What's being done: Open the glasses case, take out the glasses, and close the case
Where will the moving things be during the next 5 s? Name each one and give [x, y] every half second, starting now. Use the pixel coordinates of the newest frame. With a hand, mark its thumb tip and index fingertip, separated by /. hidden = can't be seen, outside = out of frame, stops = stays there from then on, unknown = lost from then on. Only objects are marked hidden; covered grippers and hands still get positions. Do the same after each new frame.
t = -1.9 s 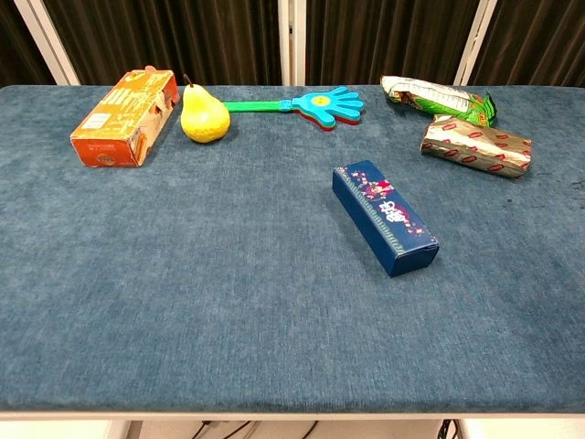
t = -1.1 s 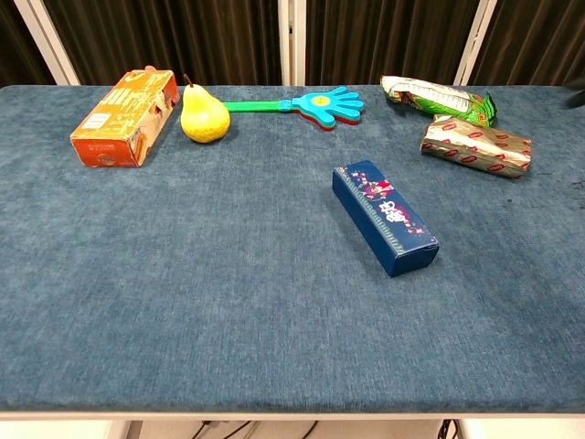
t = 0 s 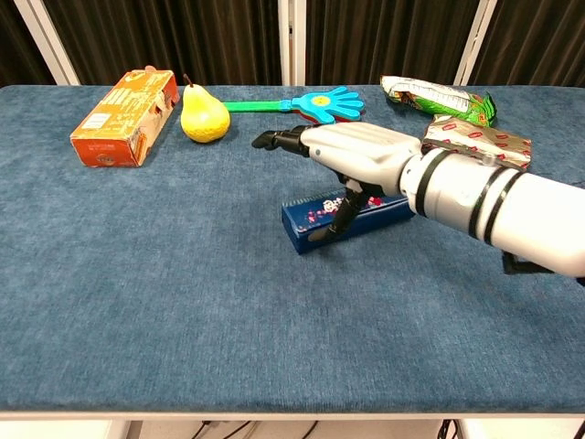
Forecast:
blue glasses case: [347, 217] [349, 213] [350, 212] [350, 212] [349, 210] [347, 206] [339, 200] [327, 191] [325, 190] [324, 190] [334, 207]
round wire-frame glasses: hidden hidden hidden hidden hidden hidden hidden [335, 199] [335, 199] [335, 199] [332, 218]
right robot hand: [310, 238]/[255, 145] [342, 223]/[309, 175] [356, 218]/[334, 187] [361, 215]/[341, 187] [362, 209]/[343, 185] [357, 201]/[339, 181] [338, 186]/[320, 168] [313, 158]/[294, 135] [314, 177]/[290, 159] [361, 192]/[337, 179] [374, 224]/[346, 209]

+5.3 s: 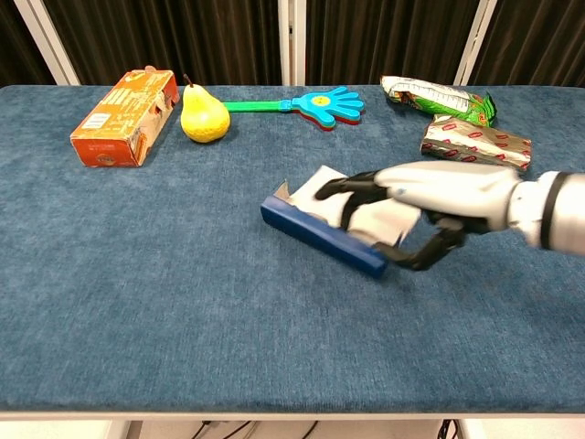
blue glasses case: [341, 220] [331, 249] [346, 255] [392, 273] [393, 273] [393, 273] [391, 269] [374, 241] [349, 201] [341, 185] [336, 191]
round wire-frame glasses: [331, 232] [304, 253] [319, 251] [365, 245] [365, 245] [365, 245] [363, 240] [346, 214] [331, 181] [341, 185] [356, 236]
right robot hand: [375, 246]/[344, 230] [299, 221]/[272, 212] [306, 216]/[289, 214] [403, 215]/[384, 203] [380, 231]/[356, 211] [373, 227]/[351, 217] [371, 220]/[352, 214] [352, 195]/[337, 192] [333, 159]/[319, 155] [332, 141]/[319, 135] [328, 152]/[315, 133]

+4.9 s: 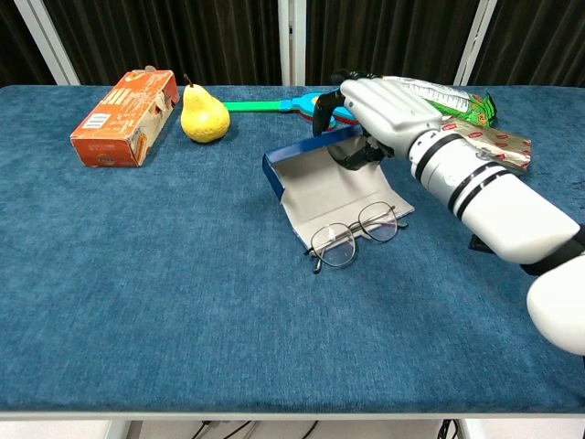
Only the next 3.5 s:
round wire-frame glasses: [356, 235] [357, 239] [357, 239] [358, 239] [358, 236] [304, 238] [238, 265] [229, 272]
right robot hand: [329, 147]/[317, 136] [323, 171]/[305, 119] [369, 234]/[343, 208] [365, 239]/[347, 228] [360, 227]/[354, 229] [311, 228]/[306, 232] [278, 230]/[256, 208] [317, 202]/[272, 139]

